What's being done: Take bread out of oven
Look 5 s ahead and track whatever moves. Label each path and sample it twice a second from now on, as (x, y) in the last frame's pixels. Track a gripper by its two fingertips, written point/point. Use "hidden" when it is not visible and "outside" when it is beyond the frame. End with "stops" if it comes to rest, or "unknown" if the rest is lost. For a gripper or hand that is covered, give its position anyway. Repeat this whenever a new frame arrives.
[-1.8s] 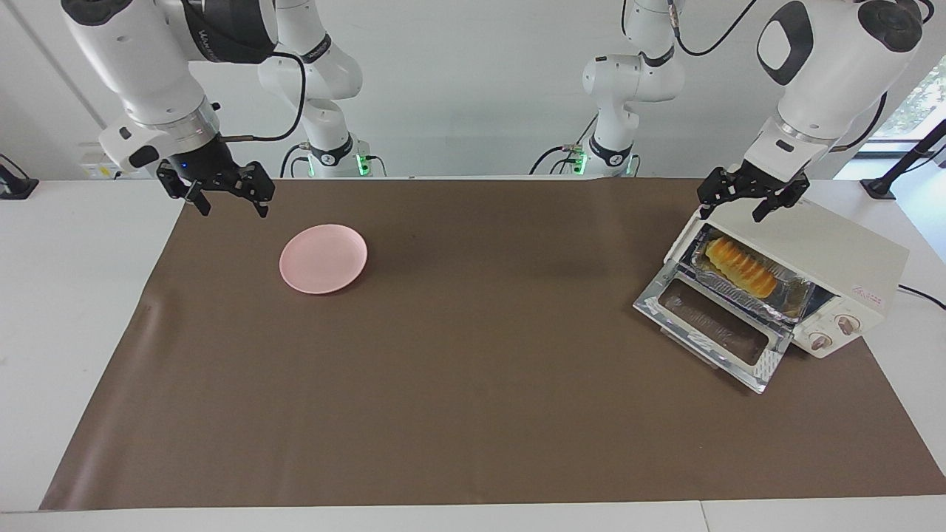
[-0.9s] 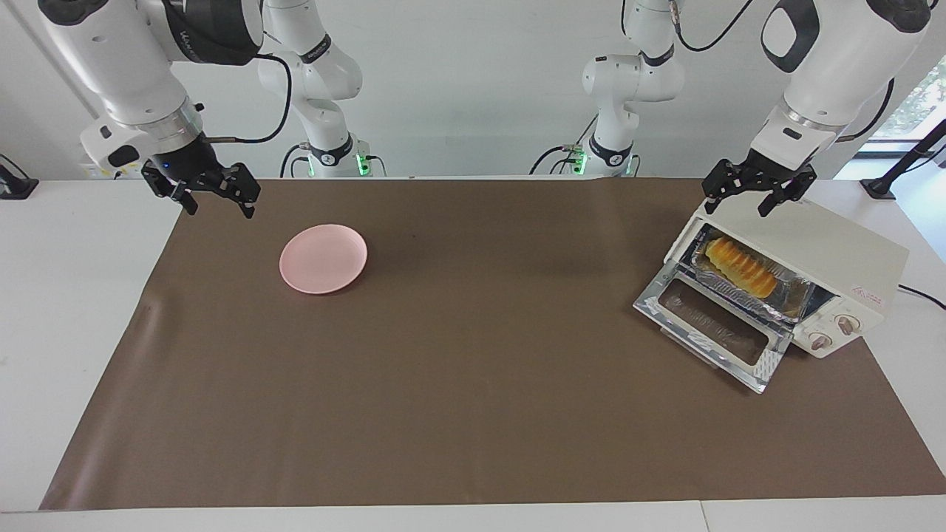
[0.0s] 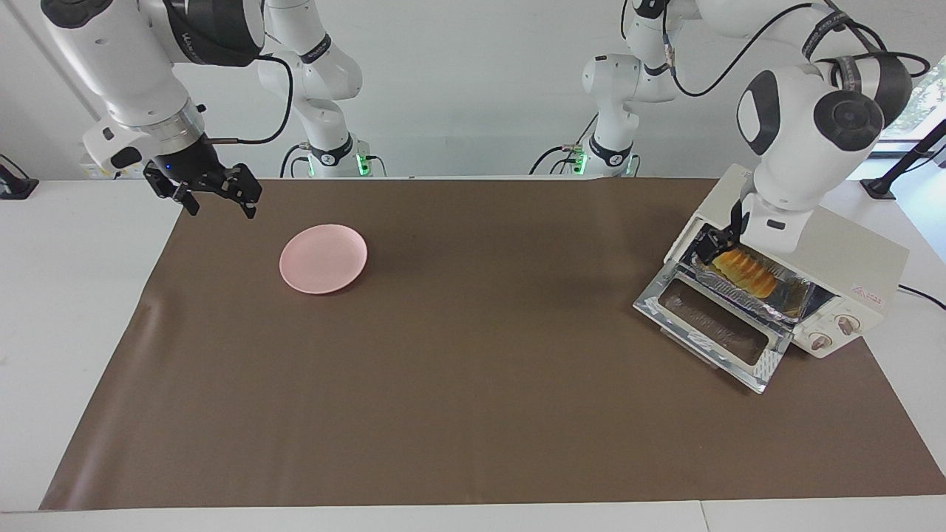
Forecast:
golden bread loaf: (741, 267) (741, 267) (741, 267) (741, 267) (738, 270) (729, 277) (690, 281) (618, 279) (546, 277) (509, 278) (486, 275)
foil tray: (746, 276) (746, 276) (746, 276) (746, 276) (745, 279) (738, 287) (700, 291) (626, 287) (552, 284) (512, 284) (486, 280)
robot's left gripper: (708, 260)/(751, 241) (729, 303)/(760, 271) (725, 315)/(749, 281) (717, 317)/(739, 284) (719, 310)/(729, 295) (724, 305)/(725, 304) (660, 312)/(661, 312) (580, 300)/(581, 300) (500, 288)/(501, 288) (474, 289)/(475, 289) (443, 278)/(444, 278)
robot's right gripper: (196, 211)/(249, 214) (197, 211)/(250, 214) (196, 211)/(249, 214) (197, 211)/(250, 214) (200, 203)/(253, 206) (200, 198)/(252, 201) (188, 197)/(241, 201) (185, 197)/(237, 201) (176, 200)/(229, 204) (174, 203)/(226, 207) (191, 223)/(244, 225)

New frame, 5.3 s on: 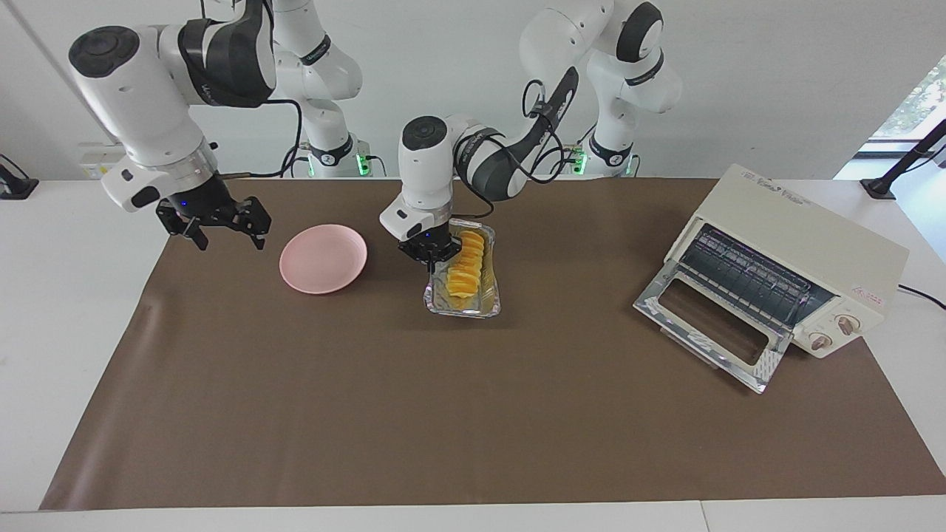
golden bread loaf: (466, 266) (460, 269) (461, 275) (461, 275) (461, 275) (461, 275) (461, 275) (461, 275) (458, 280) (407, 301) (336, 325)
foil tray: (463, 270) (455, 273) (455, 276) (455, 276) (455, 276) (455, 276) (455, 276) (455, 277) (451, 283) (397, 305) (321, 330)
robot's left gripper: (430, 269)/(430, 269) (426, 272)/(427, 272) (421, 279)/(432, 278) (422, 285)/(465, 280) (566, 264)/(617, 261) (686, 232)/(738, 229) (695, 216)/(747, 215) (695, 195)/(746, 196) stops
robot's right gripper: (206, 246)/(259, 246) (217, 260)/(269, 260) (226, 261)/(276, 262) (251, 272)/(300, 272) (329, 270)/(376, 266) (391, 276)/(432, 274) (397, 271)/(435, 273) (410, 273)/(437, 276) (425, 278)/(426, 278) (386, 296)/(387, 296) (286, 331)/(287, 331)

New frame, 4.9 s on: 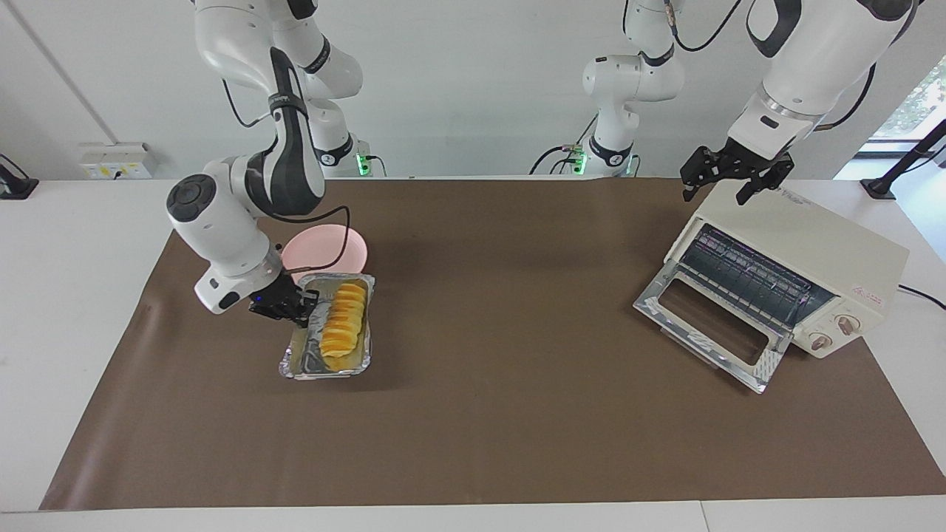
golden bread loaf: (343, 322) (313, 334) (316, 333) (316, 332) (316, 332) (316, 332) (316, 332) (312, 329) (303, 300) (301, 256) (323, 224)
foil tray: (328, 327) (298, 342) stops
robot's right gripper: (302, 324)/(303, 324) (273, 338)/(274, 338) (277, 334)/(282, 334) (250, 336)/(288, 333) (285, 335)/(327, 333) (289, 336)/(330, 335) (298, 337)/(326, 336) (307, 338)/(313, 338) (292, 317)/(295, 316) (292, 256)/(296, 256) (319, 229)/(322, 229)

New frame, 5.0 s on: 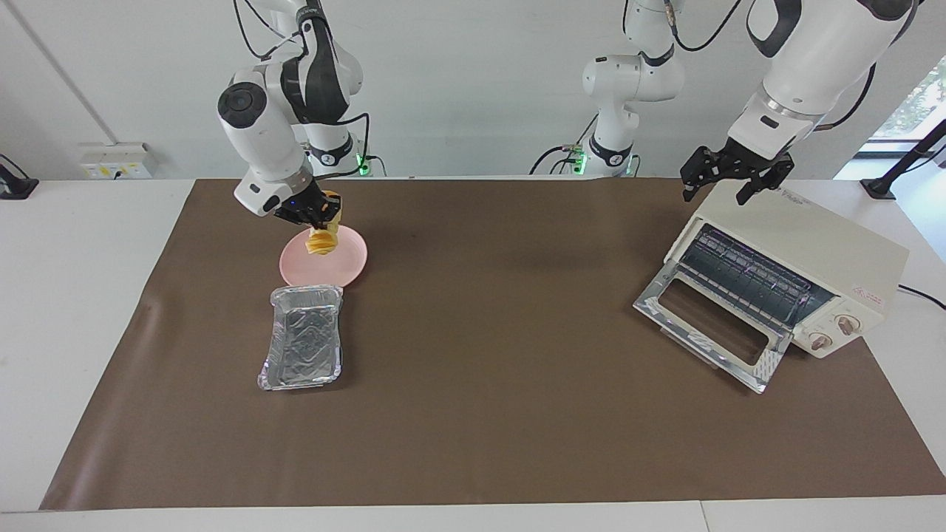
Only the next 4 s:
golden bread loaf: (324, 223) (328, 237) (330, 254) stops
robot's right gripper: (319, 229)/(323, 229) (324, 242)/(328, 241) (325, 258)/(329, 258) (318, 259)/(334, 258) (285, 236)/(329, 232) (242, 207)/(292, 204) (225, 212)/(276, 210) (219, 207)/(271, 206) (217, 204)/(269, 201)

